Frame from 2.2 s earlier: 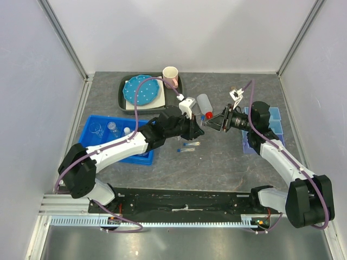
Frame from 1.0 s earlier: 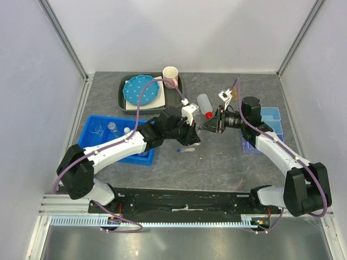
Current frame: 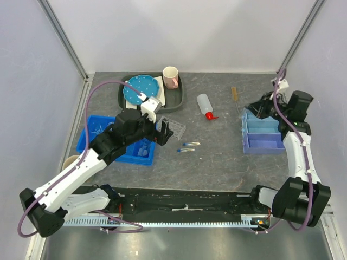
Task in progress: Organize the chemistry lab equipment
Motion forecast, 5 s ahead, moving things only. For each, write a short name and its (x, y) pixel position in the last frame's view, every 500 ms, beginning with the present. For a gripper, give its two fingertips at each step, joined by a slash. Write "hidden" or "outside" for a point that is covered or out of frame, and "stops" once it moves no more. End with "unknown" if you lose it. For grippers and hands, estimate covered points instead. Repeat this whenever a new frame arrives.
blue-capped test tube: (242, 113) (259, 107) (215, 116) (174, 120) (167, 118) stops
robot's left gripper: (157, 122)/(172, 132) (147, 133)/(163, 142) (137, 129)/(155, 137) (122, 126)/(142, 131) (121, 125)/(141, 130) (121, 125)/(141, 130) (121, 125)/(141, 130) (122, 125)/(141, 130) (124, 126)/(144, 131) (127, 126)/(146, 133) (128, 126)/(147, 133)
robot's right gripper: (246, 106)/(247, 105) (264, 102)/(266, 102) (213, 114)/(214, 112) (171, 116)/(172, 115) (165, 115)/(166, 114) (166, 115)/(166, 114) (166, 118)/(167, 116) (168, 121)/(170, 118) (171, 122)/(174, 115) (195, 133)/(197, 125) (199, 145)/(198, 137)

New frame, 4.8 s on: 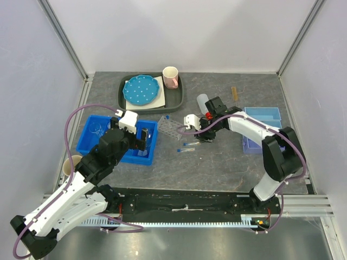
blue-capped test tube: (191, 144) (191, 144) (191, 144) (191, 144) (198, 133) (198, 123) (198, 118) (198, 116) (197, 119) (194, 129) (190, 127)
robot's left gripper: (128, 126)/(147, 133) (128, 126)/(147, 133) (127, 126)/(145, 132) (126, 126)/(145, 132) (127, 126)/(146, 132) (162, 127)/(174, 131) (192, 127)/(202, 128) (202, 125)/(203, 125) (194, 135)/(195, 136) (191, 142)/(191, 143) (191, 144)/(192, 145)
robot's right gripper: (200, 142)/(199, 134) (194, 143)/(193, 137) (189, 146)/(188, 142) (189, 144)/(188, 142) (194, 138)/(194, 136) (197, 117)/(197, 116) (196, 116)/(197, 115) (197, 115)/(197, 115) (197, 119)/(200, 115) (191, 133)/(193, 128) (190, 132)/(190, 131)

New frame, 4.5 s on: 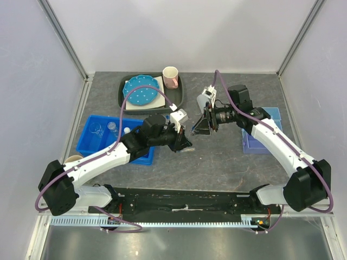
blue-capped test tube: (194, 129) (190, 126) (185, 123) (176, 122) (172, 120) (172, 121) stops
robot's left gripper: (191, 143)/(191, 143) (191, 144)/(192, 145) (162, 135)/(174, 147) (128, 132)/(146, 141) (124, 131)/(144, 139) (124, 131)/(144, 139) (124, 131)/(143, 139) (124, 131)/(143, 139) (124, 131)/(143, 139) (123, 131)/(143, 139) (127, 132)/(146, 140)
robot's right gripper: (191, 133)/(193, 128) (190, 132)/(190, 131) (189, 122)/(190, 121) (176, 120)/(176, 119) (172, 115)/(172, 114) (171, 117)/(172, 116) (171, 117)/(172, 116) (172, 121)/(172, 119) (170, 124)/(173, 119) (179, 133)/(180, 119) (190, 154)/(187, 142)

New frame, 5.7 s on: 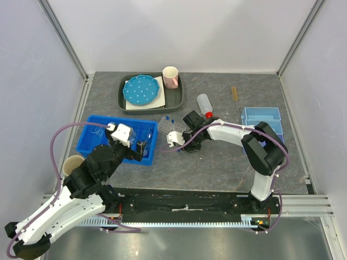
blue-capped test tube: (186, 150) (187, 151) (189, 146) (190, 145) (191, 145) (192, 145) (192, 145) (192, 145) (177, 133) hidden hidden
robot's left gripper: (127, 132)/(146, 141) (133, 135)/(151, 144) (164, 143)/(174, 144) (180, 143)/(187, 142) (189, 140)/(190, 139) (188, 141)/(191, 141) (188, 143)/(191, 143) (189, 143)/(189, 143) (177, 129)/(177, 129) (177, 125)/(177, 125) (178, 123)/(178, 123)
robot's right gripper: (189, 152)/(188, 148) (189, 151)/(189, 150) (192, 145)/(192, 144) (191, 146)/(191, 145) (191, 146)/(191, 145) (192, 146)/(192, 145) (192, 146)/(192, 145) (192, 147)/(192, 144) (200, 143)/(202, 127) stops

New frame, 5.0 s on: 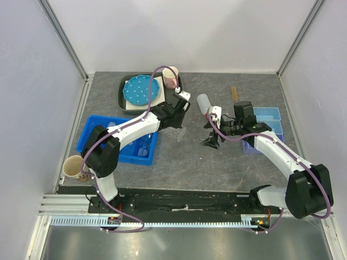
robot's left gripper: (178, 123)/(178, 123) (176, 124)/(177, 125) (172, 123)/(179, 126) (162, 113)/(177, 118) (139, 124)/(156, 131) (135, 126)/(153, 133) stops
robot's right gripper: (201, 143)/(204, 127) (201, 143)/(204, 127) (201, 144)/(204, 128) (206, 140)/(210, 125) (206, 127)/(213, 113) (198, 107)/(210, 96) (225, 90)/(240, 83) (229, 93)/(240, 89) (228, 99)/(234, 97) (229, 101)/(232, 100) (231, 100)/(231, 99)

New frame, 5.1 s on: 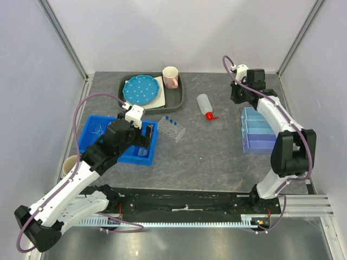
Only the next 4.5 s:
tan test tube brush: (236, 100) (236, 100) (236, 100) (236, 100) (236, 100) (236, 100) (236, 100) (232, 100) (233, 97) (250, 92)
thin clear pipette: (237, 104) (251, 102) (262, 112) (259, 115) stops
robot's right gripper: (232, 97)/(233, 97) (271, 88)/(272, 88) (267, 104)/(268, 104) (265, 108)/(266, 109) (276, 96)/(288, 97) (240, 92)/(251, 87) (230, 98)/(240, 94) (231, 101)/(233, 100) (224, 99)/(224, 99) (242, 83)/(242, 83)

